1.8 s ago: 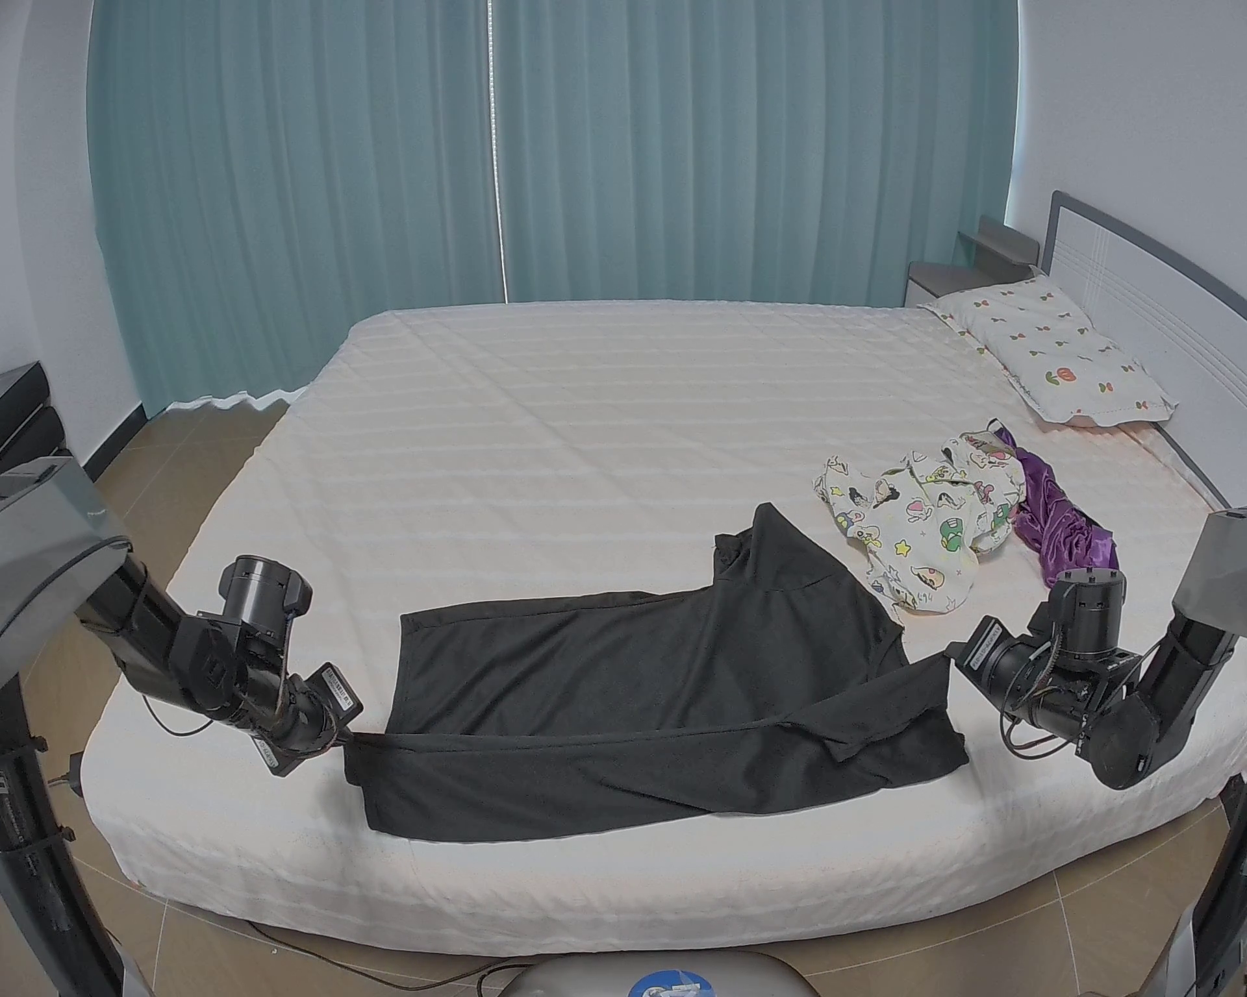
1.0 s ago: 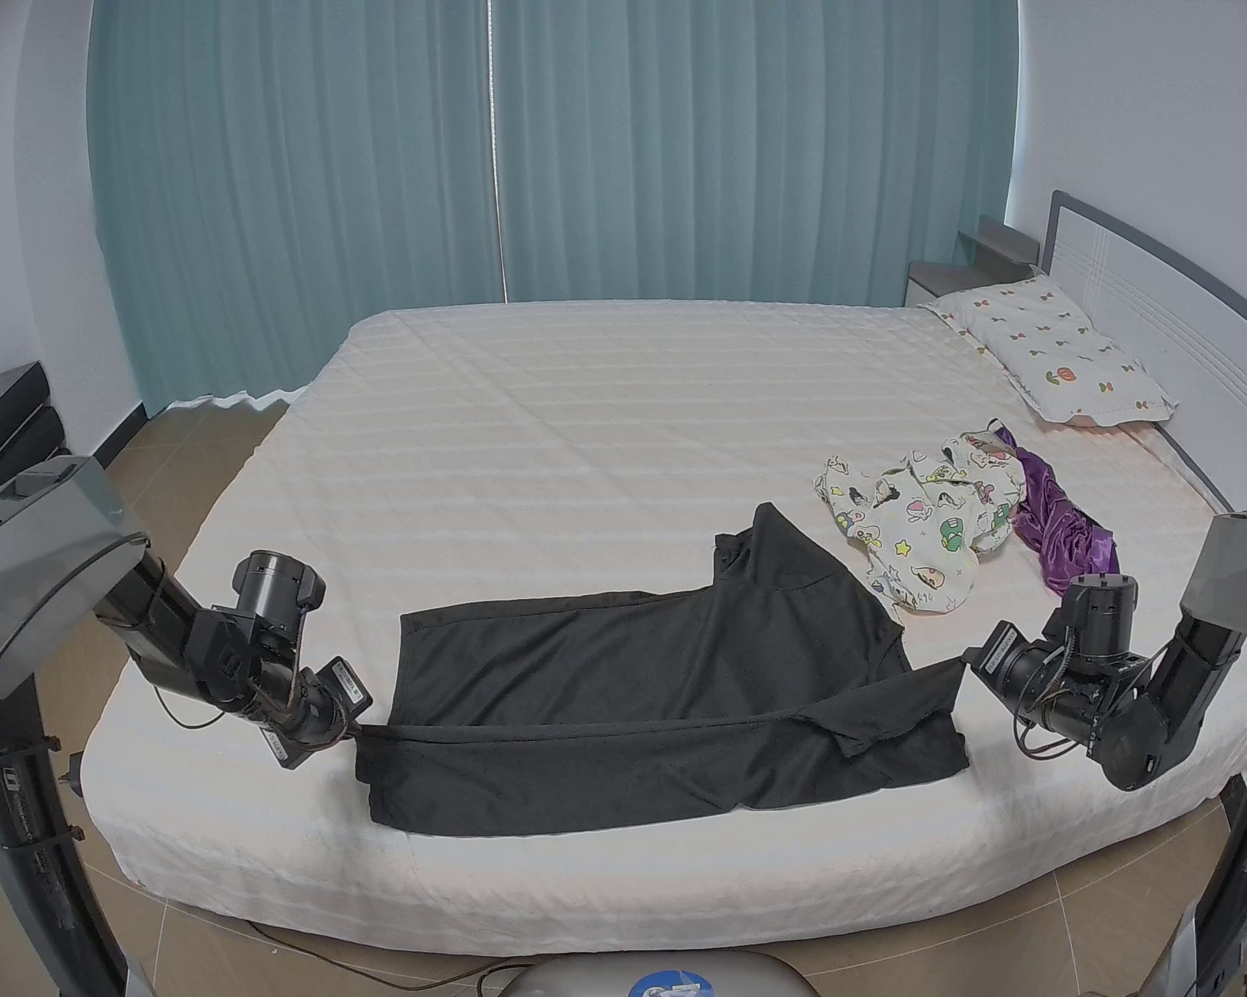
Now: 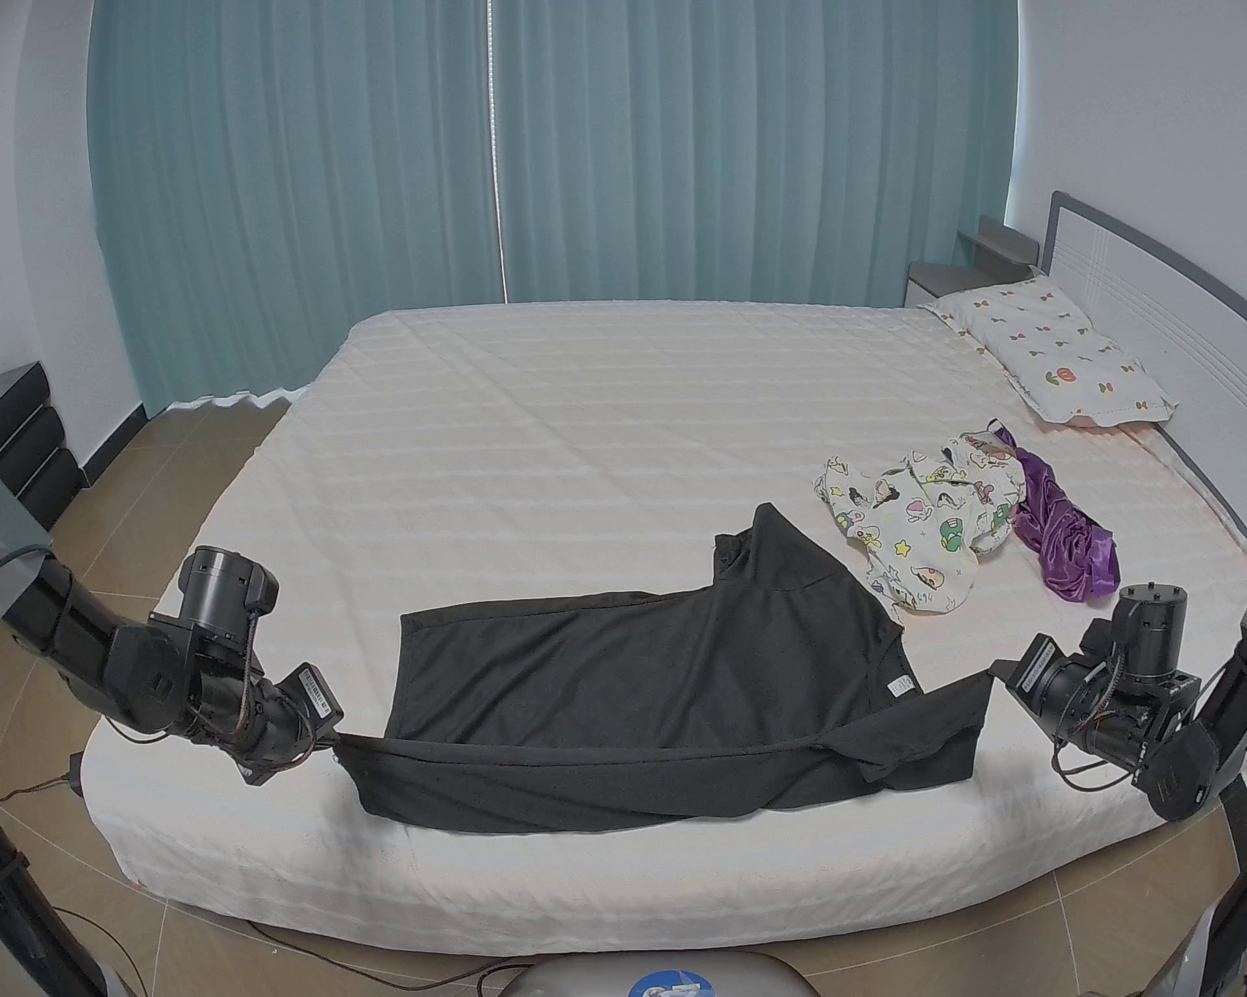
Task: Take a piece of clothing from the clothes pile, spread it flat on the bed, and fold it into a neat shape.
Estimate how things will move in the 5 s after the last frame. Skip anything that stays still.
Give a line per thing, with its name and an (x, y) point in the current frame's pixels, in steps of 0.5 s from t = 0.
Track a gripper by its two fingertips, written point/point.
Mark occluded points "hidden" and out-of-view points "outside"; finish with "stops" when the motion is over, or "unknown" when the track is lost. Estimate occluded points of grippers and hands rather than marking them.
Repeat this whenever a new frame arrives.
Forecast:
black T-shirt: (672, 693) (668, 695) (668, 695) (668, 695) (668, 695) (664, 698) (656, 704) (648, 709) (645, 715) (645, 721) (645, 727)
robot's left gripper: (334, 737)/(338, 734) (361, 726)/(365, 723) (369, 733)/(373, 730) (342, 756)/(405, 706) (344, 749)/(398, 684) (346, 748)/(400, 682) (348, 742)/(395, 670) (345, 743)/(392, 671) (345, 729)/(391, 656) (349, 660)/(400, 596) (358, 644)/(413, 602)
robot's right gripper: (994, 659)/(997, 662) (955, 664)/(958, 666) (937, 676)/(940, 678) (911, 656)/(963, 698) (919, 589)/(963, 647) (917, 614)/(960, 672) (912, 624)/(955, 681) (910, 629)/(954, 685) (907, 631)/(952, 686) (901, 637)/(947, 692) (889, 647)/(937, 700)

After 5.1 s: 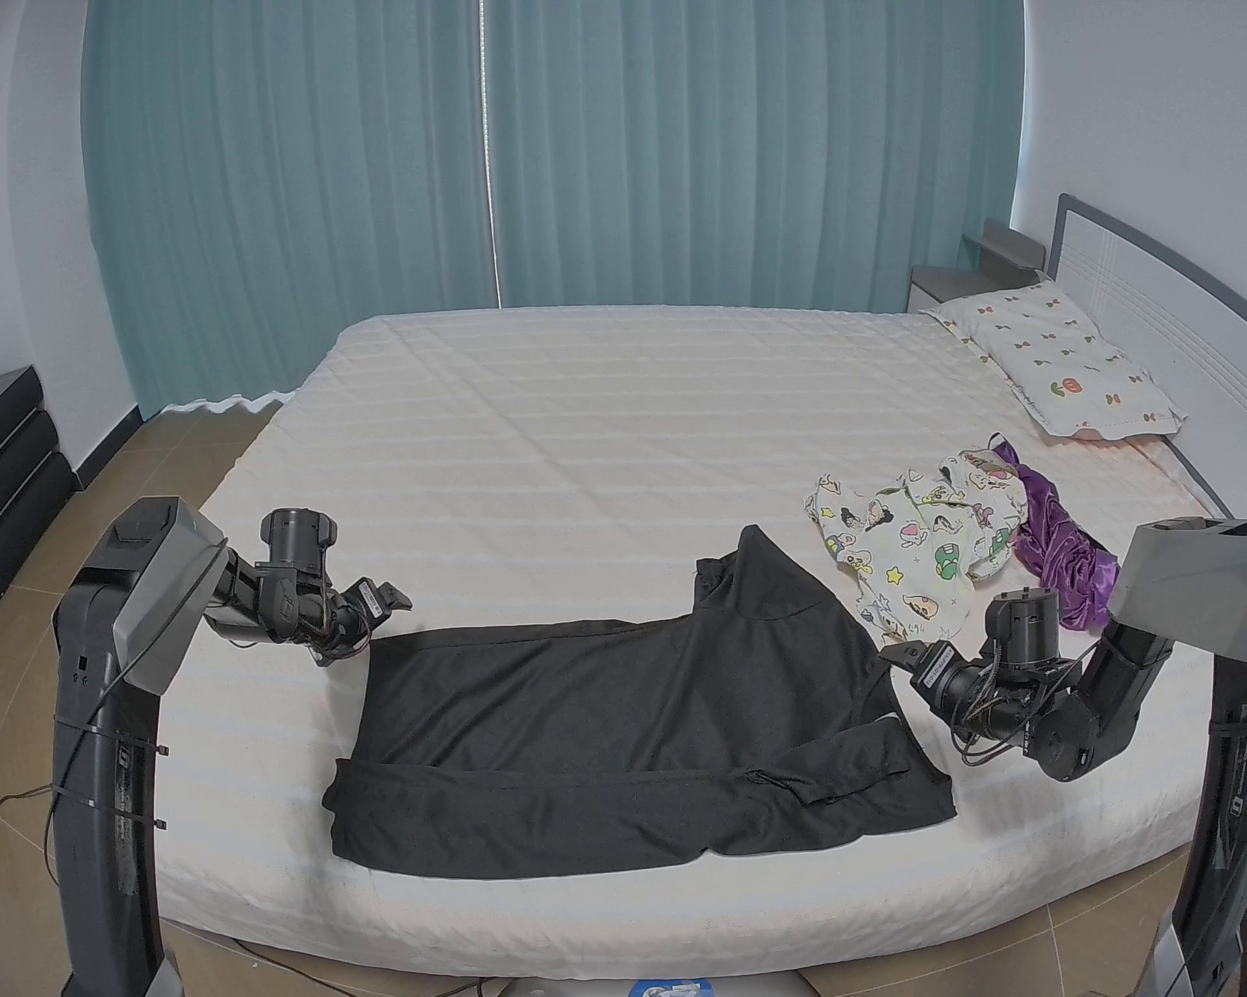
black T-shirt: (645, 728) (646, 727) (646, 726) (647, 724) (646, 724) (645, 724) (645, 724) (645, 724) (645, 721) (640, 710) (636, 702)
robot's left gripper: (359, 649)/(413, 608) (370, 661)/(422, 618) (393, 638)/(397, 635) (383, 625)/(386, 621) (372, 629)/(375, 624) (371, 629)/(373, 624) (371, 628)/(374, 624) (371, 628)/(374, 624) (371, 626)/(373, 621) (359, 597)/(361, 592) (349, 596)/(351, 592)
robot's right gripper: (885, 651)/(933, 703) (882, 657)/(931, 708) (882, 651)/(931, 702) (839, 629)/(897, 679) (801, 568)/(865, 600) (814, 557)/(874, 583) (796, 565)/(855, 589) (795, 585)/(842, 605) (831, 581)/(834, 582) (829, 557)/(832, 559) (831, 541)/(835, 542)

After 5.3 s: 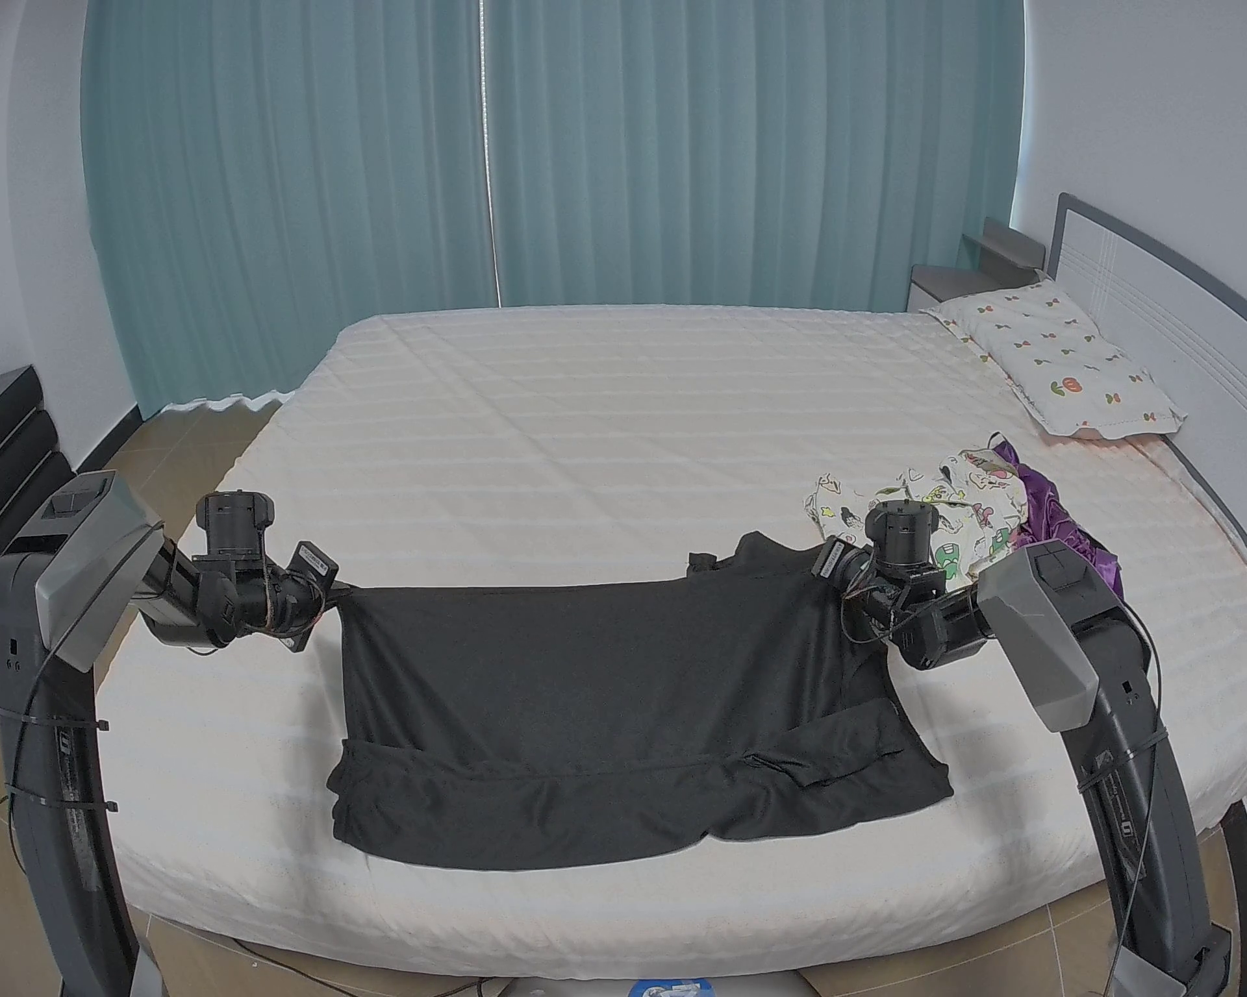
black T-shirt: (633, 699) (633, 702) (634, 723) (637, 744) (639, 754) stops
robot's left gripper: (345, 594)/(347, 590) (339, 596)/(341, 591) (329, 632)/(332, 628) (336, 707)/(340, 704) (319, 759)/(357, 734) (305, 756)/(355, 698) (354, 703)/(393, 624) (363, 729)/(404, 652) stops
robot's right gripper: (837, 545)/(840, 547) (842, 558)/(846, 559) (863, 591)/(867, 592) (874, 662)/(878, 662) (853, 687)/(896, 688) (855, 640)/(919, 657) (813, 618)/(870, 647) (810, 638)/(857, 656) (848, 654)/(851, 656) (834, 641)/(869, 656) (813, 642)/(857, 665)

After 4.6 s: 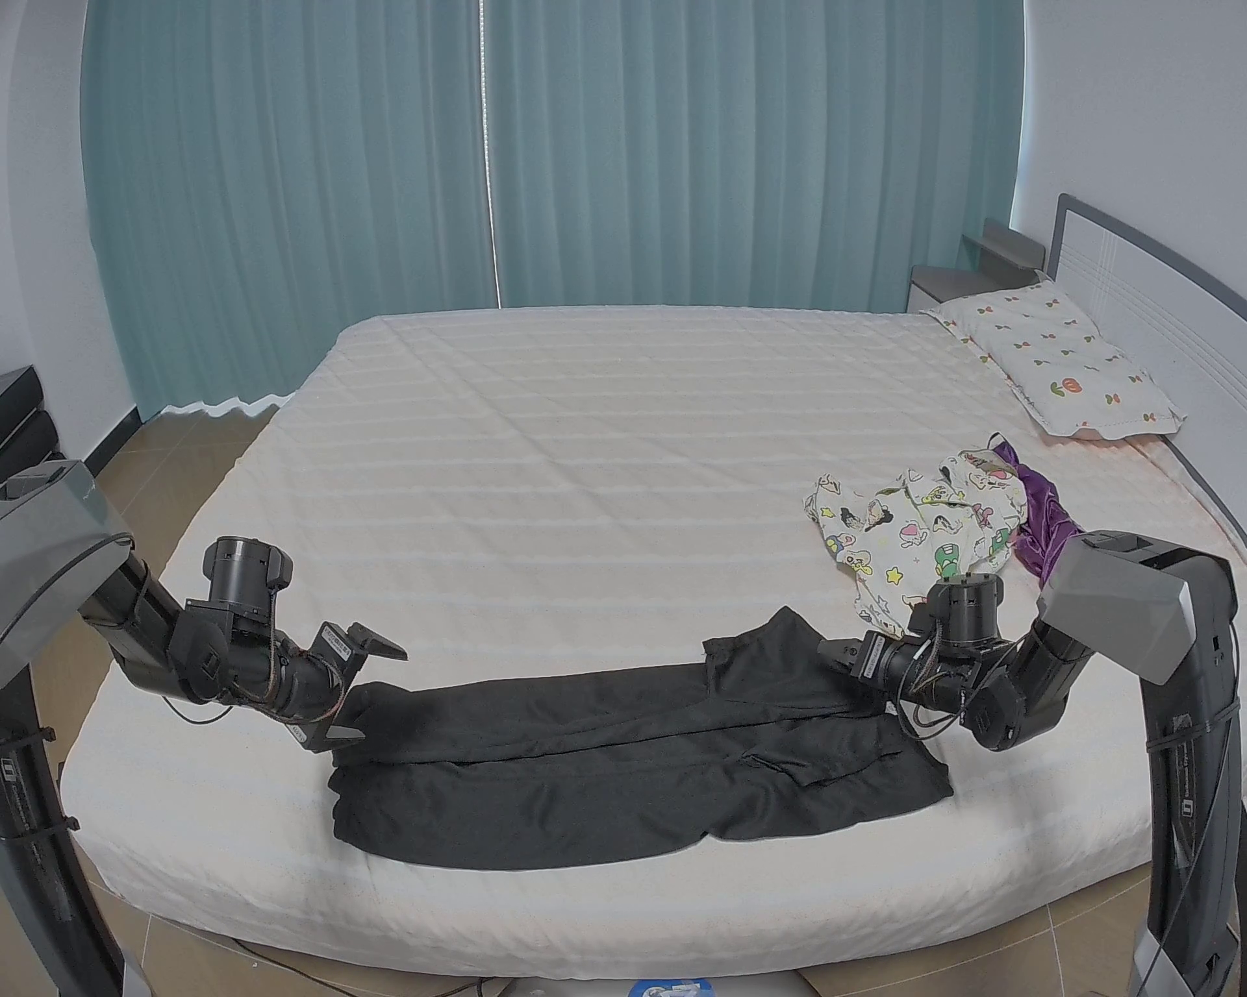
robot's left gripper: (364, 732)/(405, 656) (365, 733)/(407, 657) (365, 733)/(407, 657) (365, 733)/(407, 657) (364, 738)/(406, 662) (354, 758)/(407, 687) (369, 775)/(425, 706) (371, 777)/(428, 713) (367, 769)/(413, 720) (376, 740)/(379, 736) (373, 715)/(376, 711)
robot's right gripper: (820, 640)/(872, 662) (824, 648)/(848, 660) (847, 658)/(851, 660) (870, 674)/(873, 675) (872, 677)/(886, 682) (859, 648)/(915, 676) (863, 635)/(919, 667) (854, 628)/(909, 664) (849, 628)/(905, 664) (839, 655)/(898, 690) (826, 671)/(884, 717)

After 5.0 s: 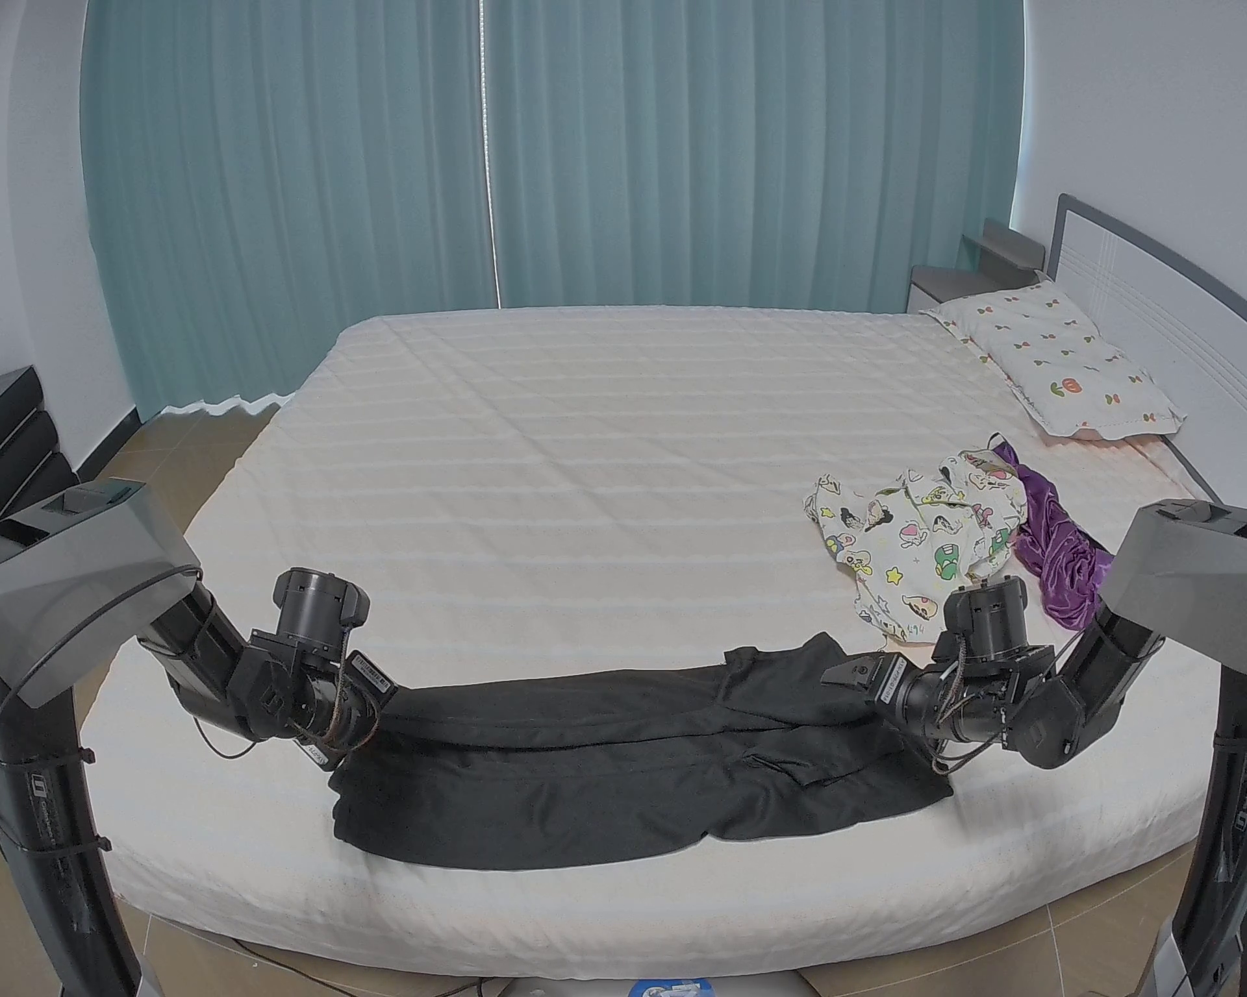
robot's left gripper: (373, 715)/(376, 711) (373, 705)/(376, 701) (373, 704)/(376, 700) (370, 700)/(373, 697) (349, 579)/(351, 575) (344, 671)/(347, 668) (352, 722)/(356, 719) (357, 757)/(361, 754) (316, 756)/(384, 713) (338, 692)/(388, 632) (351, 695)/(400, 639)
robot's right gripper: (826, 671)/(884, 717) (805, 668)/(864, 716) (811, 665)/(858, 704) (836, 679)/(839, 682) (861, 560)/(863, 563) (865, 635)/(868, 637) (871, 682)/(875, 683) (872, 705)/(876, 706) (836, 680)/(906, 705) (848, 656)/(914, 687) (841, 660)/(907, 690)

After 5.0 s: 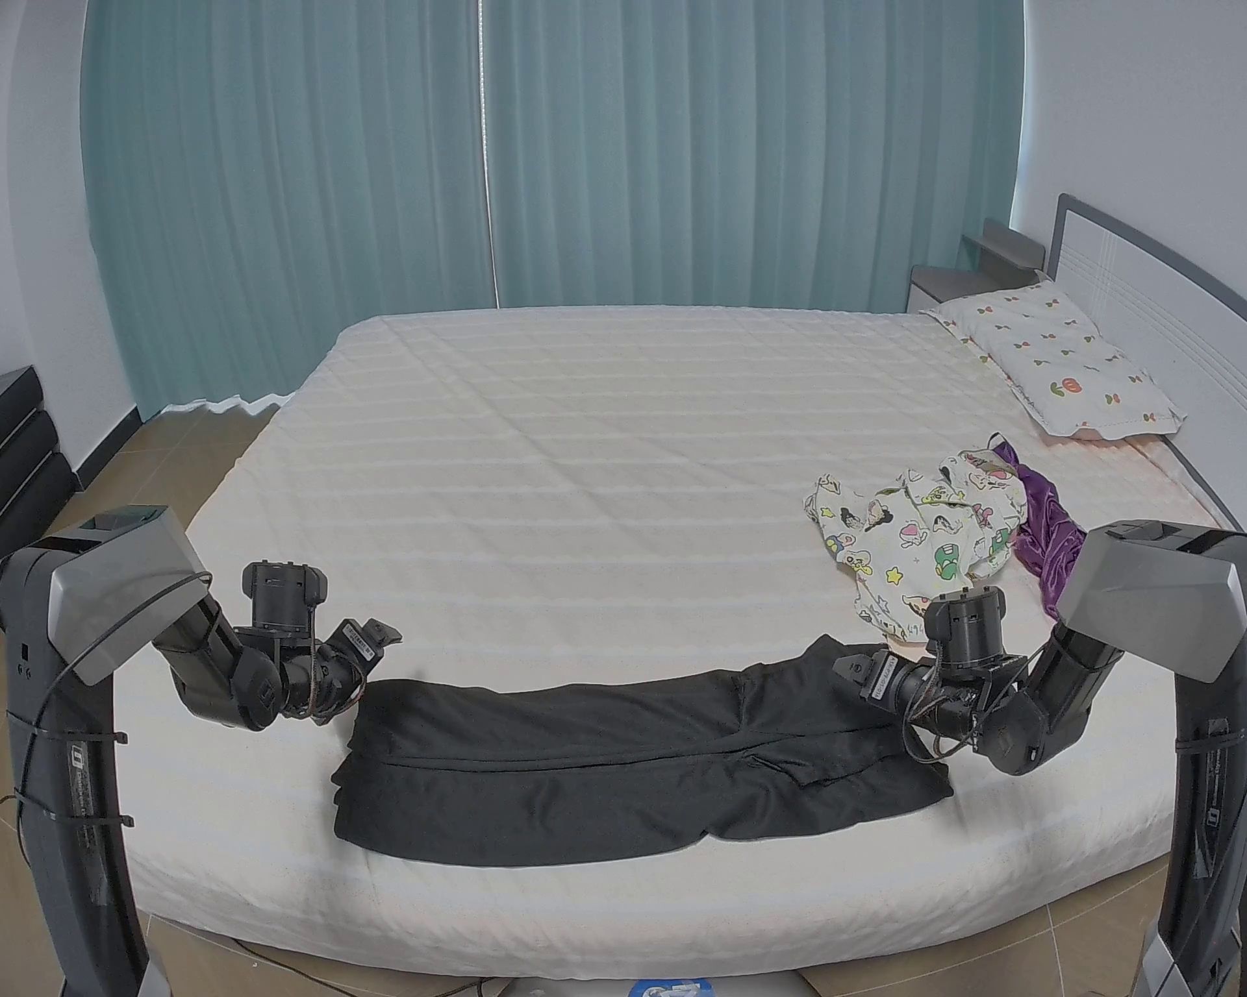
black T-shirt: (639, 759) (639, 759) (638, 758) (637, 758) (637, 758) (637, 758) (637, 756) (637, 752) (637, 748) (632, 713) (631, 702)
robot's left gripper: (351, 695)/(400, 639) (354, 706)/(400, 664) (359, 692)/(361, 688) (346, 699)/(354, 689) (334, 709)/(371, 642) (327, 700)/(361, 630) stops
robot's right gripper: (841, 660)/(907, 690) (841, 660)/(907, 691) (843, 663)/(908, 695) (844, 662)/(909, 694) (847, 626)/(903, 664) (821, 634)/(876, 669) (856, 667)/(859, 669) (861, 665)/(875, 674) (844, 658)/(902, 698) (832, 673)/(892, 712) (809, 679)/(867, 720)

